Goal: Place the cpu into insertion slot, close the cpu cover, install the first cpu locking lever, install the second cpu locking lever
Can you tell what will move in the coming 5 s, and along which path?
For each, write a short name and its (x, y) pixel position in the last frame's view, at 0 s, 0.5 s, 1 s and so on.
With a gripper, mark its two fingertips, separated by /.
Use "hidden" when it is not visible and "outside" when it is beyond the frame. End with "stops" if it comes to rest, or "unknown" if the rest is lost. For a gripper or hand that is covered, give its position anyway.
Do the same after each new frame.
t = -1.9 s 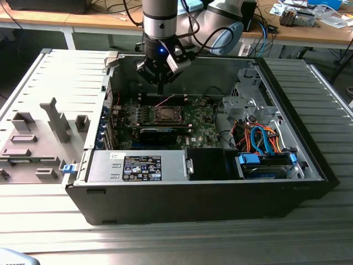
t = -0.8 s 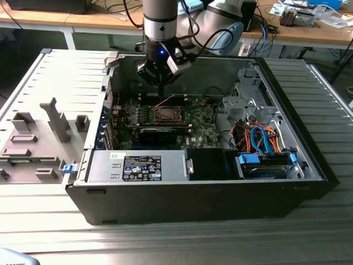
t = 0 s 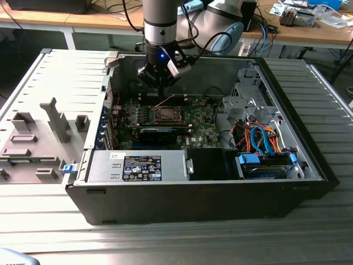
gripper: (161, 98)/(161, 98) (161, 99)/(161, 99) (161, 100)/(161, 100) (162, 100)/(162, 100) (165, 103)/(164, 103) (166, 103)/(166, 103) (167, 104)/(167, 104) (169, 105)/(169, 105) (171, 106)/(171, 106) stops

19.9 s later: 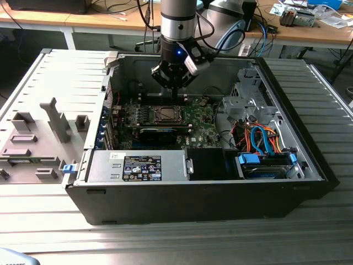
gripper: (174, 100)/(174, 100) (174, 100)/(174, 100) (174, 101)/(174, 101) (174, 102)/(174, 102) (174, 102)/(174, 102) (175, 103)/(174, 103) (175, 104)/(174, 104) (175, 104)/(174, 104) (175, 105)/(174, 105) stops

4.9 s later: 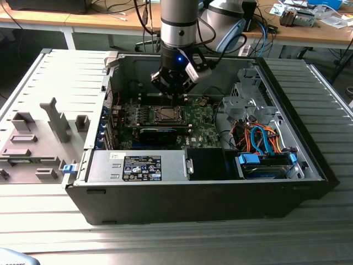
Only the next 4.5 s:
gripper: (175, 106)/(175, 106) (175, 108)/(175, 108) (175, 108)/(175, 108) (175, 109)/(175, 109) (175, 110)/(175, 110) (175, 110)/(175, 110) (175, 111)/(175, 111) (175, 112)/(175, 112) stops

